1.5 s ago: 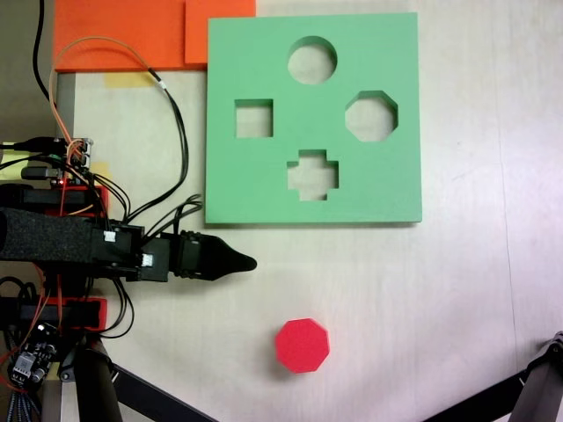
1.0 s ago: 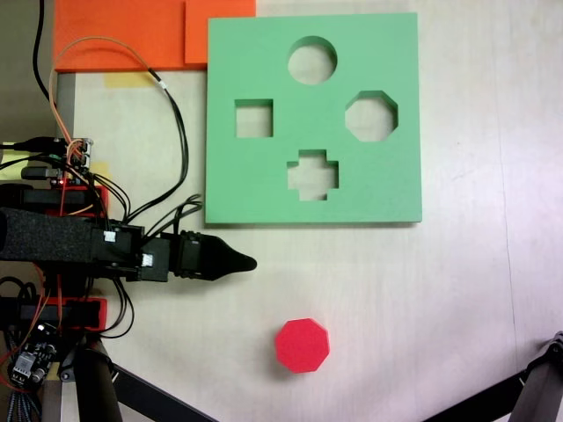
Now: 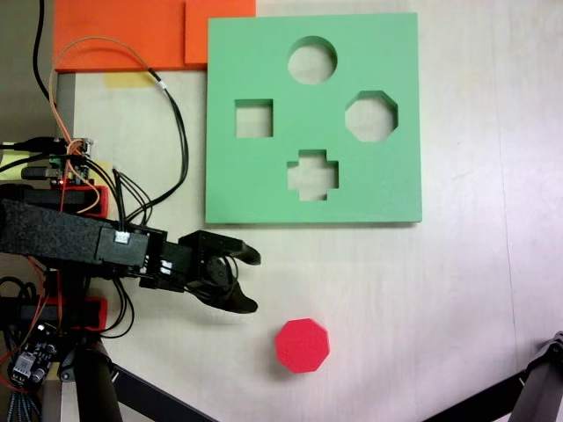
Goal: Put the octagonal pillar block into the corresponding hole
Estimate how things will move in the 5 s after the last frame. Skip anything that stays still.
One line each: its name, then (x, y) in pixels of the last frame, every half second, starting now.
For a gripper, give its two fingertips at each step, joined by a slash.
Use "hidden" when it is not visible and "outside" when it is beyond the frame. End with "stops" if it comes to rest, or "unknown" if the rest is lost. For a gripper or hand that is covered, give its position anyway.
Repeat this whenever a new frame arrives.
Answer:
red octagonal pillar block: (302, 345) (302, 345) (302, 345) (302, 345) (302, 345) (302, 345) (307, 345) (305, 333) (313, 257) (325, 160) (364, 122)
gripper: (259, 306)/(260, 273) (268, 299)/(276, 265) (273, 328)/(292, 283) (298, 367)/(299, 316) (289, 384)/(289, 332) (299, 381)/(293, 330) (310, 381)/(302, 330) (304, 364)/(300, 316) (303, 284)/(299, 235) (321, 162)/(312, 114) (352, 151)/(352, 103)

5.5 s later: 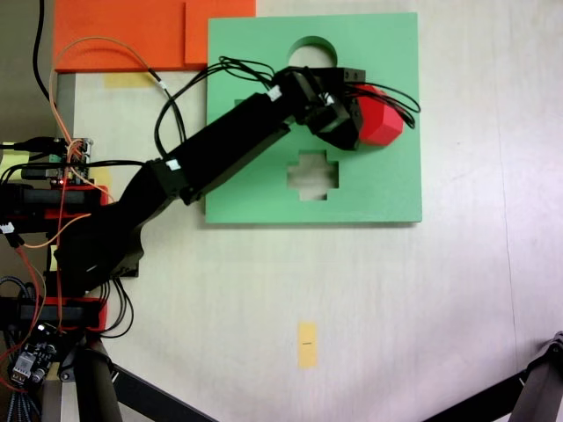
gripper: (365, 147)/(367, 100) (364, 138)/(359, 91) (361, 143)/(355, 97) (360, 143)/(358, 97) (373, 149)/(372, 103) (398, 149)/(392, 100) (381, 125)/(350, 84) (322, 202)/(279, 208) (268, 252)/(243, 253) (253, 244)/(234, 247) (253, 244)/(233, 247)

